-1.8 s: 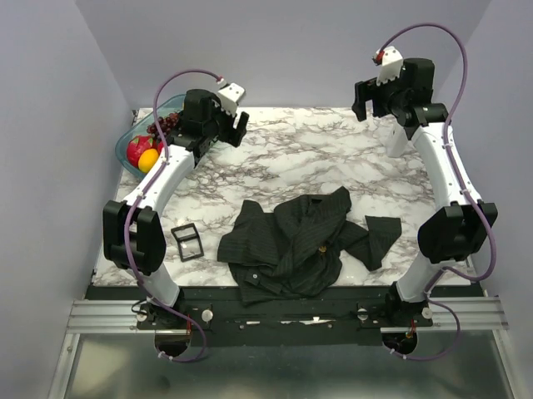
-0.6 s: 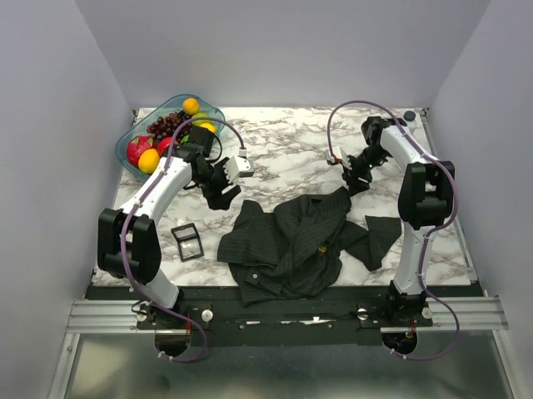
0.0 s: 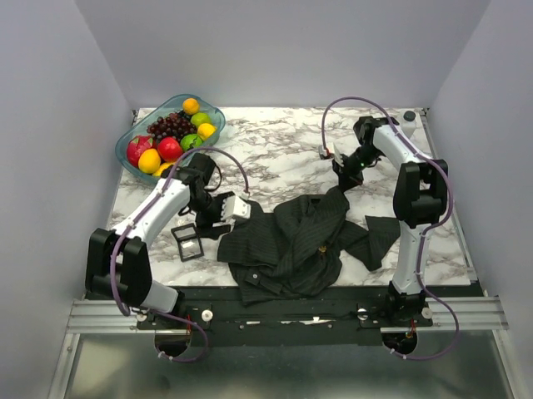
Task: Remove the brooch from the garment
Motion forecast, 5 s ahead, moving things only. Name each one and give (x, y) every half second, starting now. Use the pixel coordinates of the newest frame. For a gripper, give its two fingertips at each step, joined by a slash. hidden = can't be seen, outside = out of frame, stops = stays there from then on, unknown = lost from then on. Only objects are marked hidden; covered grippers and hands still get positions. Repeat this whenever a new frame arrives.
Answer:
dark pinstriped shirt: (298, 244) (299, 243) (301, 236) (304, 211) (305, 204) (305, 204) (305, 204) (300, 191) (295, 144) (296, 123) (306, 161)
gold leaf brooch: (322, 249) (322, 249) (323, 243) (326, 207) (326, 196) (326, 196) (326, 196) (324, 193) hidden hidden hidden
robot's left gripper: (222, 219)/(219, 239) (228, 245)/(218, 263) (229, 253)/(229, 253) (235, 177)/(239, 194) (240, 154)/(250, 164) (215, 165)/(227, 174) (218, 182)/(221, 184) (216, 147)/(216, 147) (184, 75)/(184, 75) (163, 61)/(163, 61) (136, 80)/(136, 80)
robot's right gripper: (339, 192)/(339, 192) (334, 190)/(334, 190) (332, 181)/(332, 181) (348, 113)/(348, 113) (354, 127)/(354, 127) (361, 130)/(361, 130) (360, 131)/(360, 131) (367, 115)/(367, 115) (390, 72)/(390, 72) (416, 64)/(416, 64) (490, 101)/(490, 101)

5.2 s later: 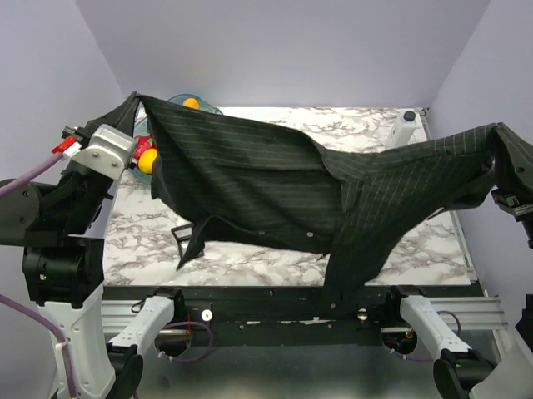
dark pinstriped shirt: (308, 190) (295, 220) (295, 211) stops
gold leaf brooch: hidden (312, 241) (307, 218) stops
robot's left gripper: (142, 91)/(142, 91) (199, 133)/(199, 133) (207, 133)/(208, 134) (210, 119)/(222, 129) (215, 138)/(227, 148) (210, 151)/(222, 163) (207, 160)/(220, 172) (209, 162)/(221, 174) (212, 163)/(224, 175) (215, 160)/(227, 170) (216, 159)/(229, 169)
robot's right gripper: (497, 116)/(497, 116) (391, 120)/(391, 120) (374, 128)/(374, 128) (364, 131)/(376, 120) (367, 261)/(360, 246) (365, 287)/(358, 272) (361, 285)/(355, 270) (350, 284)/(346, 271) (341, 264)/(339, 256) (341, 252)/(339, 244) (340, 251)/(338, 242)

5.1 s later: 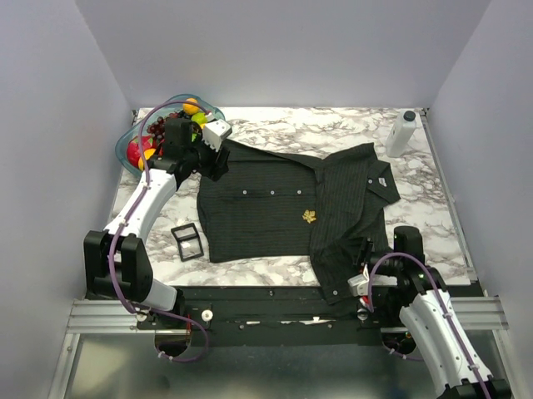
dark pinstriped shirt: (297, 214) (297, 213) (298, 202) (300, 191) stops
robot's left gripper: (217, 159)/(229, 169) (218, 159)/(230, 169) (220, 159)/(232, 169) (227, 170)/(237, 179) (230, 167)/(239, 175) (232, 168)/(241, 176) (246, 178)/(254, 185) (248, 191)/(257, 196) stops
robot's right gripper: (340, 251)/(338, 242) (340, 257)/(340, 257) (333, 153)/(333, 153) (338, 46)/(338, 46) (339, 92)/(339, 92) (343, 111)/(354, 95) (322, 175)/(327, 162) (314, 222)/(310, 208) stops

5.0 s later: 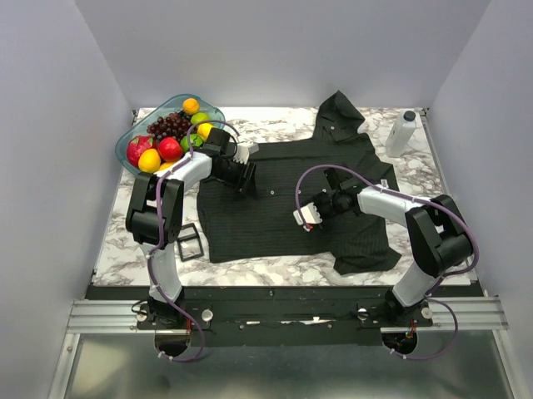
gold leaf brooch: hidden hidden hidden (300, 194) (303, 196) (302, 196) (296, 188) (291, 179) (289, 173) (286, 179) (282, 186)
robot's left gripper: (249, 194)/(258, 197) (250, 191)/(259, 194) (250, 191)/(259, 194) (250, 191)/(259, 194) (251, 192)/(260, 195) (259, 196)/(266, 200) (280, 192)/(284, 195) (293, 201)/(293, 201) (295, 194)/(295, 194) (275, 171)/(277, 172) (276, 169)/(277, 172)
robot's right gripper: (313, 221)/(307, 208) (307, 211)/(305, 206) (305, 202)/(304, 199) (305, 195)/(305, 193) (305, 198)/(305, 198) (307, 202)/(307, 202) (299, 188)/(299, 188) (294, 178)/(294, 178) (294, 171)/(294, 171) (289, 179)/(289, 179) (286, 186)/(286, 186)

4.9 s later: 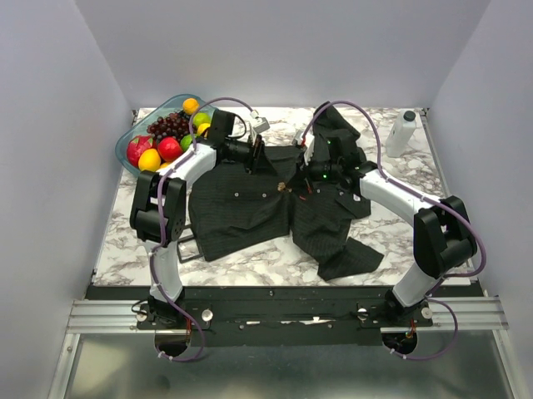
gold leaf brooch: (282, 186) (282, 186) (283, 189) (283, 191) (296, 189) (310, 187) (312, 186) (301, 187) stops
robot's left gripper: (276, 170)/(277, 173) (274, 188)/(274, 192) (280, 183)/(280, 186) (283, 185)/(284, 188) (281, 176)/(283, 180) (273, 189)/(275, 194) (280, 180)/(282, 185) (292, 176)/(294, 181) (296, 178)/(297, 182) (292, 175)/(294, 179) (293, 174)/(295, 177)
robot's right gripper: (286, 185)/(286, 185) (286, 185)/(286, 185) (287, 187)/(287, 187) (288, 189)/(288, 189) (293, 182)/(293, 182) (310, 187)/(310, 187) (307, 180)/(307, 180) (303, 186)/(303, 186) stops

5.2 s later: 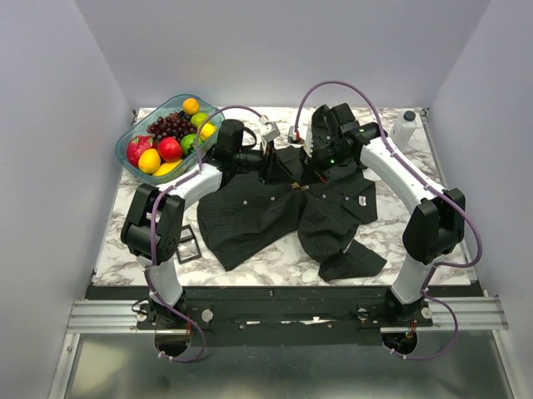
gold leaf brooch: (297, 186) (299, 184) (301, 184) (301, 184) (301, 182) (300, 178) stops
robot's right gripper: (300, 184)/(300, 184) (297, 181)/(297, 181) (297, 180)/(297, 180) (297, 180)/(297, 180) (297, 179)/(297, 179) (308, 179)/(311, 170) (306, 177)/(310, 168) (306, 179)/(309, 171) (303, 176)/(306, 168) (299, 179)/(302, 171) (300, 179)/(301, 174)

